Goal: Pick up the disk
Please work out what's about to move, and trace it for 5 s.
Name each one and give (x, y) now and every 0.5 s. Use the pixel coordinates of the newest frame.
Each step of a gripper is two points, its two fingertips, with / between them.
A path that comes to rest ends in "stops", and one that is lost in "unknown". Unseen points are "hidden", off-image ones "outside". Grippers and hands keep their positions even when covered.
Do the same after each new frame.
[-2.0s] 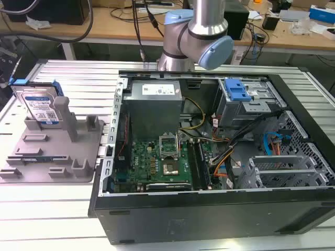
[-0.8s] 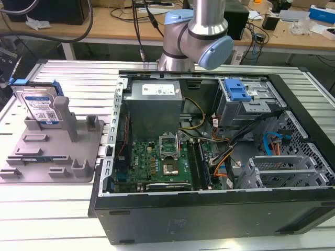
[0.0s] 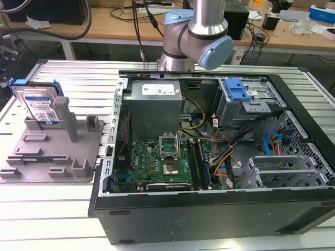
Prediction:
black two-finger gripper: (5, 97)/(10, 83) (8, 96)/(8, 83) (10, 95)/(6, 83) (13, 93)/(4, 83) (15, 92)/(3, 83) (17, 91)/(1, 83) (17, 90)/(1, 82) (16, 90)/(2, 81) (16, 90)/(2, 80) (14, 89)/(3, 79) (13, 88)/(4, 77)

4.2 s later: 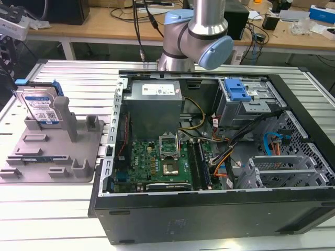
black two-finger gripper: (15, 89)/(2, 79) (14, 89)/(3, 78) (13, 88)/(4, 77) (11, 87)/(5, 76) (10, 86)/(6, 74) (10, 86)/(7, 74) (11, 85)/(9, 73) (12, 84)/(10, 72) (12, 84)/(12, 71) (12, 83)/(13, 70) (11, 82)/(15, 68)

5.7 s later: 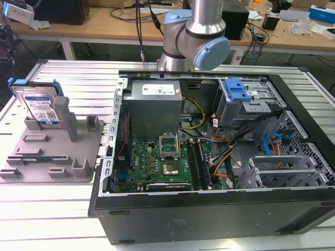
black two-finger gripper: (10, 80)/(17, 66) (10, 80)/(18, 66) (10, 80)/(19, 65) (10, 81)/(20, 64) (10, 81)/(21, 65) (11, 82)/(22, 65) (11, 83)/(22, 66) (12, 83)/(23, 66) (12, 84)/(23, 67) (13, 85)/(24, 68) (13, 87)/(24, 69)

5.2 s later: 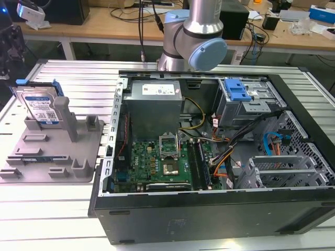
black two-finger gripper: (14, 87)/(25, 70) (14, 88)/(25, 71) (15, 89)/(26, 73) (15, 90)/(26, 74) (16, 91)/(27, 75) (17, 92)/(27, 76) (17, 93)/(28, 77) (18, 93)/(28, 78) (18, 94)/(28, 79) stops

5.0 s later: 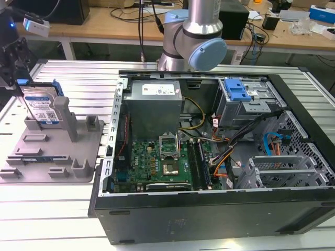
black two-finger gripper: (19, 96)/(29, 81) (20, 97)/(30, 82) (20, 97)/(29, 83) (21, 97)/(29, 85) (22, 97)/(29, 86) (22, 97)/(28, 87) (23, 98)/(28, 89) (23, 98)/(28, 90) stops

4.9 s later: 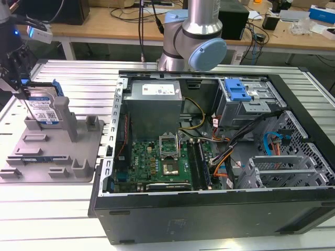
hard disk in blue caddy: (41, 106) (41, 106) (41, 106) (41, 106) (41, 105) (40, 104) (38, 99) (36, 95) (33, 87) (29, 77) (25, 69)
black two-finger gripper: (24, 99)/(28, 92) (24, 99)/(28, 92) (25, 99)/(28, 93) (25, 99)/(28, 93) (24, 98)/(27, 92) (24, 97)/(27, 90) (21, 92)/(24, 85) (18, 87)/(21, 80) (13, 78)/(16, 71) (7, 67)/(11, 60) (3, 58)/(6, 51)

